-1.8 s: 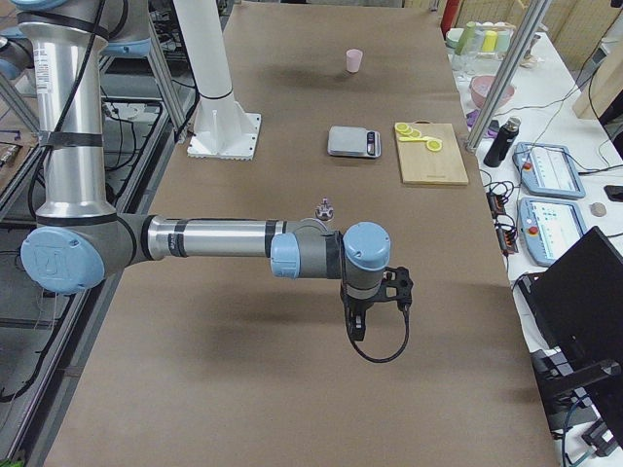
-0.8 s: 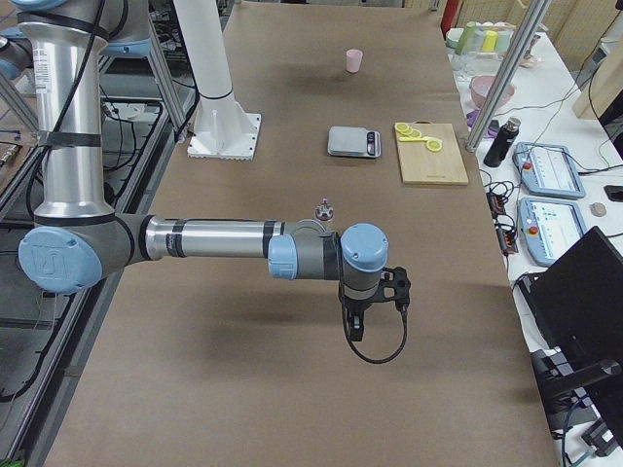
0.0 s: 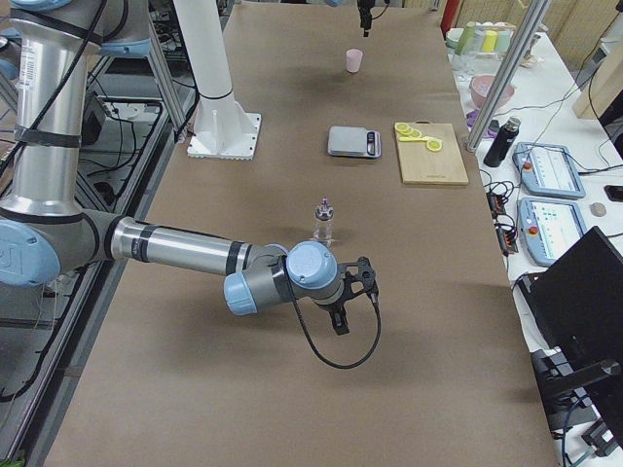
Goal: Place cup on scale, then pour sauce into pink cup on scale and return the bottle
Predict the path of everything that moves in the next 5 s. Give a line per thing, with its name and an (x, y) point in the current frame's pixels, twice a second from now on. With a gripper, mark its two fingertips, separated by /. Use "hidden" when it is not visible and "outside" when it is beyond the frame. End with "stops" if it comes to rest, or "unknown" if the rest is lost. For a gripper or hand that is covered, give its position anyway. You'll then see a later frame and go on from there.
pink cup: (354, 60) (354, 60) (354, 60) (354, 60) (354, 60) (354, 60) (357, 62) (361, 64) (364, 68) (365, 85) (365, 98)
robot's left gripper: (360, 30)/(363, 39) (359, 43)/(361, 50) (357, 46)/(358, 53) (354, 51)/(355, 57) (351, 51)/(352, 57) (351, 54)/(351, 57) (351, 55)/(351, 55) (356, 52)/(356, 53) (360, 61)/(360, 61) (360, 78)/(361, 78) (364, 95)/(364, 96)
robot's right gripper: (335, 291)/(343, 325) (327, 279)/(338, 312) (313, 290)/(328, 320) (314, 296)/(334, 323) (325, 282)/(347, 307) (341, 272)/(362, 296) (339, 264)/(362, 285) (331, 250)/(355, 269) (324, 243)/(347, 261) (318, 238)/(341, 256) (316, 233)/(338, 251)

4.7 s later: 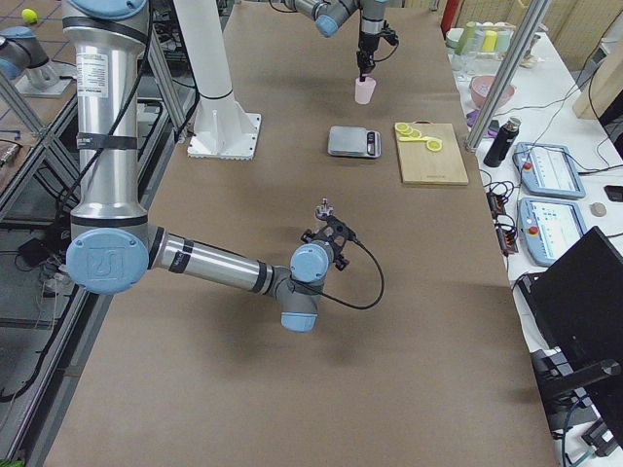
pink cup: (365, 91) (365, 102) (364, 114) (363, 124) (359, 129) (357, 132) (355, 134) stops
robot's left gripper: (360, 84)/(361, 84) (364, 100)/(364, 100) (359, 110)/(360, 110) (358, 117)/(358, 117) (353, 122)/(354, 122) (349, 125)/(349, 126) (348, 124)/(350, 127) (346, 117)/(354, 125) (348, 103)/(356, 111) (354, 82)/(360, 90) (360, 59)/(365, 69)
robot's right gripper: (318, 238)/(340, 256) (316, 231)/(338, 248) (315, 228)/(337, 245) (314, 228)/(336, 245) (310, 225)/(332, 242) (308, 224)/(330, 240) (305, 222)/(327, 237) (303, 224)/(326, 238) (301, 221)/(325, 233) (306, 217)/(330, 228) (310, 213)/(333, 224)

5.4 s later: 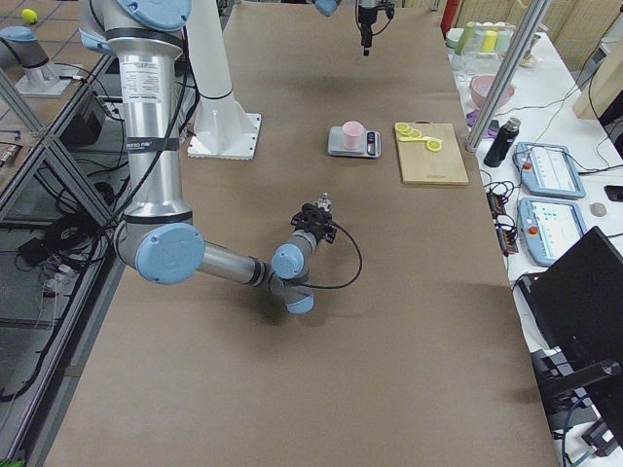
clear glass sauce bottle: (321, 220) (336, 209) (351, 199) (365, 188) (376, 172) (382, 157) (374, 151) (367, 144) (363, 143) stops
robot's left gripper: (362, 48)/(364, 57) (362, 30)/(362, 38) (360, 15)/(357, 24) (355, 3)/(351, 12) outside/(346, 8) outside/(343, 6) stops
robot's right gripper: (313, 214)/(331, 223) (320, 215)/(337, 223) (341, 206)/(359, 214) (362, 185)/(379, 194) (379, 169)/(396, 178) (377, 153)/(393, 161) (365, 146)/(381, 153) (358, 145)/(373, 150) (358, 148)/(373, 152) stops

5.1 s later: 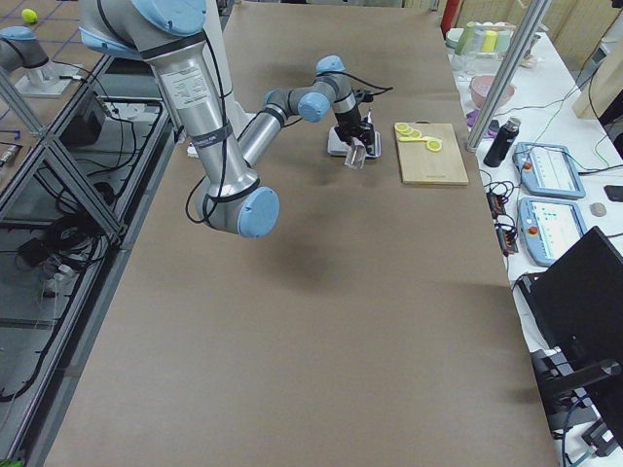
clear glass sauce bottle: (359, 145) (357, 148) (354, 150) (352, 151) (352, 149) (350, 148) (348, 147) (345, 147) (343, 147) stops
robot's right gripper: (354, 152)/(369, 154) (350, 155)/(365, 156) (348, 159)/(362, 159) (347, 159)/(361, 158) (348, 158)/(362, 156) (348, 158)/(363, 155) (345, 156)/(359, 153) (341, 158)/(355, 154) (339, 160)/(353, 155) (337, 160)/(351, 154) (334, 157)/(349, 151)

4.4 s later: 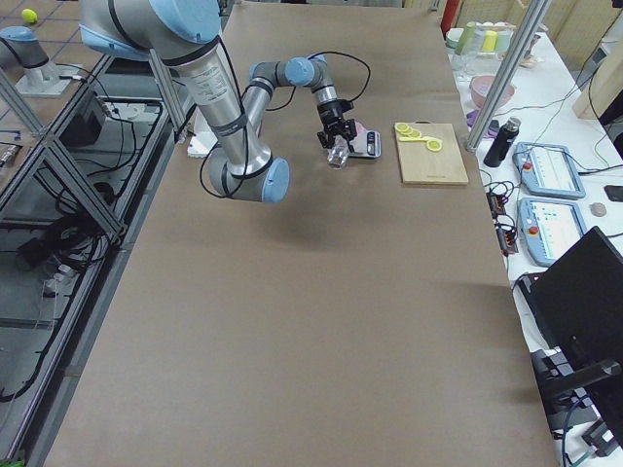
clear glass sauce bottle: (342, 147) (340, 145) (338, 144) (336, 142) (335, 142) (335, 143) (334, 140) (336, 135) (341, 131) (357, 130) (371, 131)
robot's right gripper: (337, 160)/(352, 155) (335, 157)/(350, 152) (333, 154)/(347, 149) (331, 154)/(346, 149) (331, 154)/(346, 149) (331, 156)/(345, 150) (331, 153)/(345, 147) (330, 147)/(345, 141) (338, 142)/(352, 138) (354, 137)/(368, 136) (365, 142)/(380, 144)

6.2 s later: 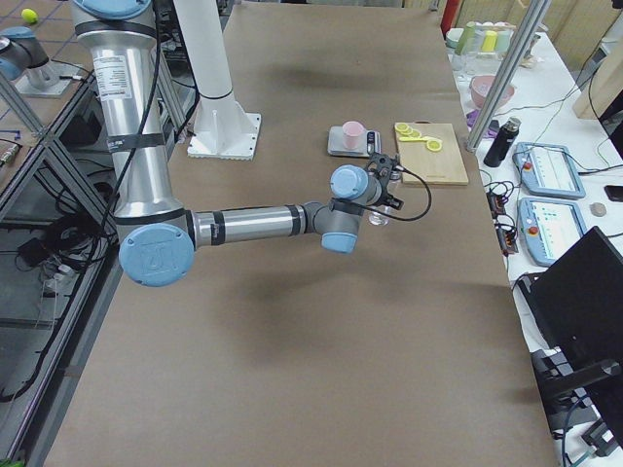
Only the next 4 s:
clear glass sauce bottle: (385, 197) (376, 215) (369, 228) (363, 238) (362, 248) (362, 255) stops
robot's left gripper: outside/(351, 1) outside/(350, 2) outside/(351, 1) outside/(354, 1) outside/(353, 0) outside outside outside outside
robot's right gripper: (379, 195)/(396, 203) (369, 213)/(387, 222) (359, 224)/(377, 235) (355, 231)/(372, 242) (354, 243)/(370, 255) (356, 250)/(371, 262) stops

